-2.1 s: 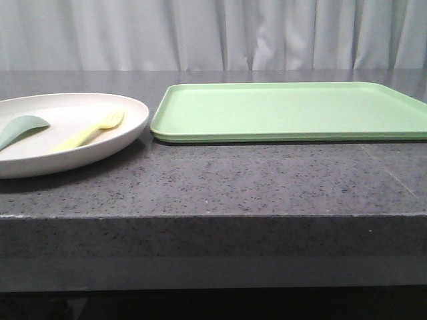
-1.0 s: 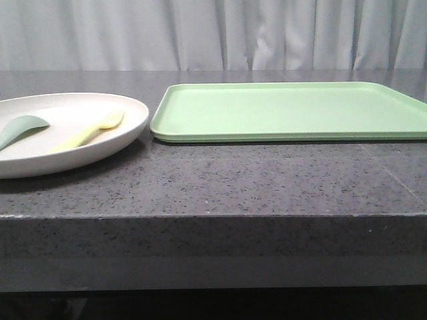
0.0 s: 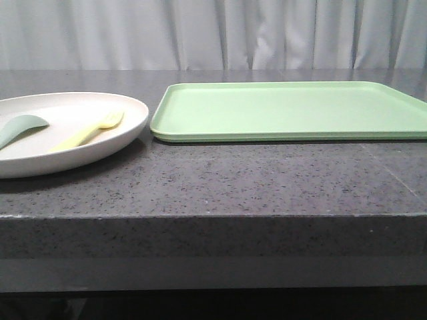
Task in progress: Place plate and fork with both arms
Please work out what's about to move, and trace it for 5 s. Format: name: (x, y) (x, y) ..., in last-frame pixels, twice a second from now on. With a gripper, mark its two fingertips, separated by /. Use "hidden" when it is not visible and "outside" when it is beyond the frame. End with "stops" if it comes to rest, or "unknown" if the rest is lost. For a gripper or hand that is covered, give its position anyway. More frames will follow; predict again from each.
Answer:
pale pink plate: (59, 134) (59, 134) (59, 134) (59, 134) (59, 134) (59, 134) (58, 134) (53, 131) (61, 92) (129, 48) (232, 71)
yellow fork: (89, 131) (89, 131) (89, 131) (89, 131) (89, 131) (89, 131) (87, 131) (80, 130) (90, 97) (166, 51) (268, 74)
grey-green spoon: (17, 131) (17, 131) (17, 131) (17, 131) (17, 131) (17, 131) (17, 130) (13, 125) (19, 85) (93, 46) (202, 70)
robot's left gripper: outside outside outside outside outside outside outside outside outside (27, 36)/(29, 35) (184, 66)/(186, 65)

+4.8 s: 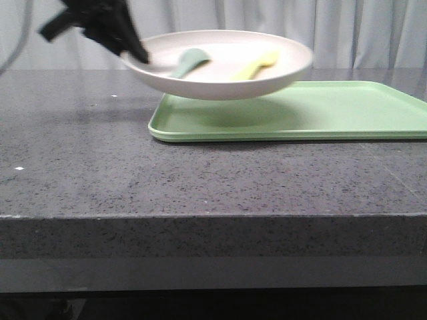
pale pink plate: (218, 65) (258, 83) (284, 98) stops
yellow fork: (256, 67) (289, 87) (312, 100) (313, 101) (313, 101) (313, 101) (313, 101) (313, 101) (313, 101) (313, 101) (304, 99)
grey-green spoon: (188, 63) (227, 82) (253, 97) stops
robot's left gripper: (137, 59)/(139, 58) (210, 80)/(211, 79) (207, 90)/(213, 87) (186, 65)/(206, 54) (181, 9)/(182, 9) outside outside outside outside stops
robot's right gripper: outside outside outside outside outside outside outside outside (321, 30)/(362, 40) (291, 88)/(328, 97) (294, 97)/(316, 103)

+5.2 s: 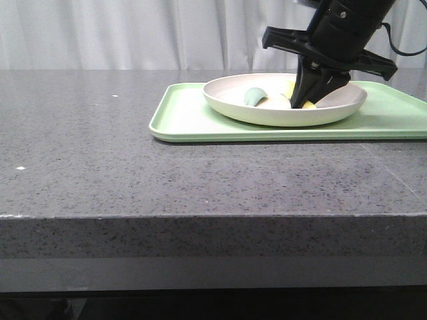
yellow fork: (300, 98) (340, 38) (388, 80) (380, 111) stops
robot's right gripper: (301, 99)/(308, 101) (337, 38)/(345, 41) (391, 85)/(399, 86) (383, 89)/(408, 93) outside outside outside outside stops

